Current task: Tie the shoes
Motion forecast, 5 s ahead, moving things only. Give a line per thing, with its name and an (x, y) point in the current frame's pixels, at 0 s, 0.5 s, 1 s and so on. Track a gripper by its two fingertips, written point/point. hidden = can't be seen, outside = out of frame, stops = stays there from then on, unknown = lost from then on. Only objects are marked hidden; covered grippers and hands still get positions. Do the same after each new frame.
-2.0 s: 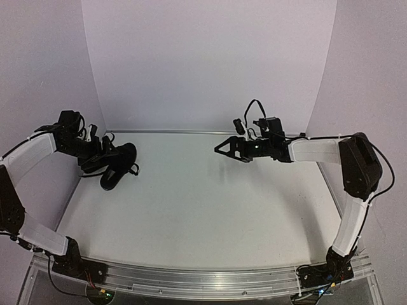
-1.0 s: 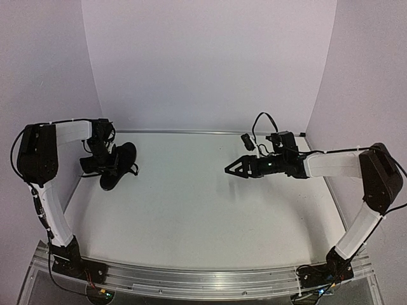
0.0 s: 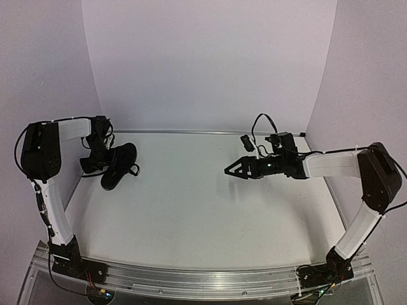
black shoe: (119, 166) (120, 166) (138, 155) (194, 120) (201, 120) (200, 112) (192, 109) (190, 129) (205, 174) (212, 194) (214, 196)
black shoelace: (133, 169) (134, 169) (146, 161) (210, 152) (200, 161) (201, 157) (205, 151) (217, 150) (229, 169) (232, 179) (229, 177)
left gripper: (106, 172)/(114, 169) (110, 175)/(113, 174) (124, 165)/(127, 163) (178, 132)/(180, 129) (184, 133)/(185, 131) (182, 129)/(183, 126) (177, 128)/(177, 125) (180, 148)/(180, 145) (199, 191)/(201, 189) (211, 206)/(212, 203) (205, 182)/(205, 179)
right gripper: (225, 172)/(225, 170) (224, 173)/(224, 171) (224, 172)/(224, 170) (227, 161)/(228, 157) (209, 166)/(216, 151) (193, 168)/(199, 153) (196, 167)/(198, 161) (211, 160)/(212, 157) (227, 165)/(228, 163) (230, 171)/(230, 169) (224, 169)/(225, 167)

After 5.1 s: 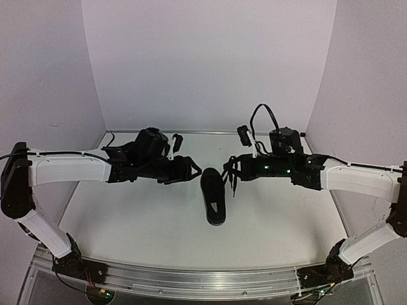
black shoelace: (228, 175) (224, 174) (222, 174) (222, 174) (218, 176) (215, 174) (216, 171) (218, 167) (218, 175) (219, 183) (227, 191)
left gripper: (202, 173)/(201, 170) (223, 187)/(221, 180) (224, 180)/(222, 177) (214, 177)/(213, 175) (193, 171)/(193, 169) (192, 168)/(192, 166) (205, 170)/(205, 168) (218, 172)/(218, 170) (214, 191)/(214, 189) (211, 213)/(212, 211) (211, 225)/(212, 223)
right gripper: (223, 167)/(224, 165) (217, 165)/(218, 163) (215, 165)/(215, 163) (222, 163)/(223, 161) (231, 165)/(232, 163) (227, 162)/(228, 160) (219, 154)/(220, 152) (212, 146)/(212, 144) (214, 155)/(214, 152) (222, 167)/(223, 165) (234, 190)/(235, 187)

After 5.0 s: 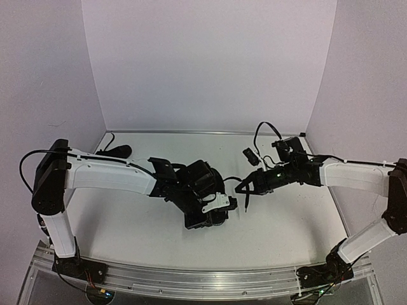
black shoelace: (228, 191) (231, 195) (230, 192) (229, 189) (224, 191) (213, 200) (209, 205) (203, 205) stops
left gripper: (211, 226)/(212, 224) (209, 215)/(211, 213) (216, 218)/(219, 215) (223, 220)/(227, 216) (206, 203)/(208, 198) (152, 154)/(150, 152) (151, 181)/(146, 170) (131, 181)/(126, 172) (134, 184)/(128, 175) (148, 202)/(145, 192) (147, 215)/(151, 204)
right gripper: (235, 191)/(235, 189) (244, 202)/(244, 200) (231, 183)/(231, 180) (219, 163)/(219, 161) (196, 166)/(196, 164) (157, 202)/(157, 200) (148, 235)/(147, 231) (115, 220)/(113, 215) (141, 209)/(139, 205) (224, 186)/(225, 182) (237, 208)/(238, 201)

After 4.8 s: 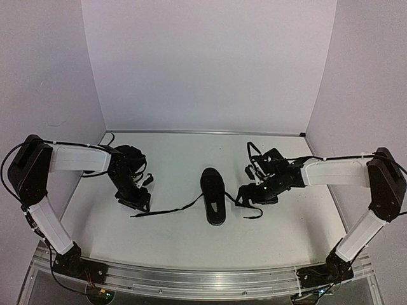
black shoelace: (201, 205) (201, 205) (201, 205) (201, 203) (205, 202) (201, 187) (188, 191) (185, 198) (186, 204) stops
left gripper: (148, 213)/(150, 203) (146, 218)/(152, 207) (146, 218)/(151, 209) (144, 216)/(146, 212) (149, 209)/(151, 207) (152, 192)/(153, 190) (153, 203)/(154, 201) (162, 217)/(163, 215) (167, 216)/(167, 214) (167, 225)/(167, 223) (168, 224)/(169, 222)
right gripper: (236, 205)/(237, 200) (240, 213)/(242, 204) (244, 211)/(245, 205) (245, 211)/(245, 207) (254, 213)/(254, 209) (238, 174)/(239, 171) (198, 167)/(199, 164) (165, 181)/(166, 178) (169, 188)/(171, 184) (193, 182)/(193, 178) (201, 187)/(199, 182)

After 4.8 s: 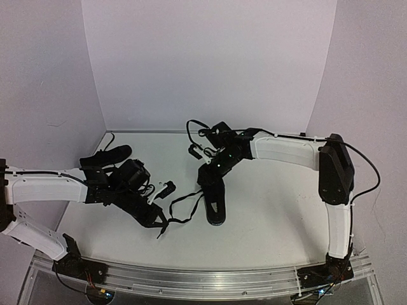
black shoelace: (186, 206) (187, 204) (188, 202) (192, 189) (197, 187) (198, 189) (198, 192) (200, 186) (200, 185) (199, 193) (203, 193)
left gripper: (167, 226)/(168, 224) (169, 221)/(170, 219) (171, 215)/(172, 213) (174, 183)/(174, 181) (196, 170)/(196, 168) (201, 174)/(201, 172) (202, 181)/(202, 179) (203, 168)/(203, 166) (202, 164)/(202, 162) (206, 180)/(206, 178) (209, 187)/(209, 184)
right gripper: (199, 185)/(198, 181) (202, 189)/(200, 183) (206, 192)/(202, 184) (208, 183)/(205, 177) (213, 192)/(207, 185) (214, 192)/(208, 185) (215, 190)/(209, 183) (215, 191)/(209, 184) (215, 191)/(209, 184) (215, 189)/(210, 183) (215, 188)/(211, 181)

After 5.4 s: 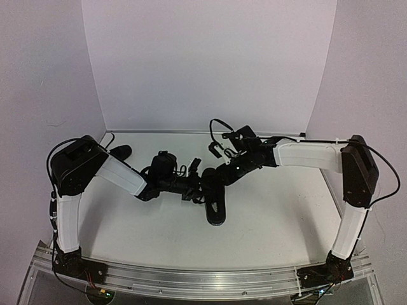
black shoelace: (207, 193) (207, 193) (207, 193) (207, 193) (206, 195) (205, 197) (205, 197) (205, 197) (205, 197) (206, 192) (212, 180)
left gripper: (212, 192)/(212, 189) (214, 192)/(213, 189) (214, 191)/(214, 188) (214, 192)/(213, 187) (201, 189)/(201, 184) (188, 186)/(187, 182) (192, 193)/(193, 189) (196, 196)/(197, 193) (196, 196)/(196, 194) (190, 186)/(191, 184) (180, 159)/(181, 158)
right gripper: (216, 186)/(212, 179) (223, 188)/(221, 183) (218, 195)/(217, 189) (218, 196)/(217, 192) (220, 196)/(220, 194) (223, 197)/(223, 194) (223, 197)/(223, 194) (223, 197)/(223, 194) (223, 197)/(223, 195) (230, 194)/(229, 192) (245, 186)/(245, 183)

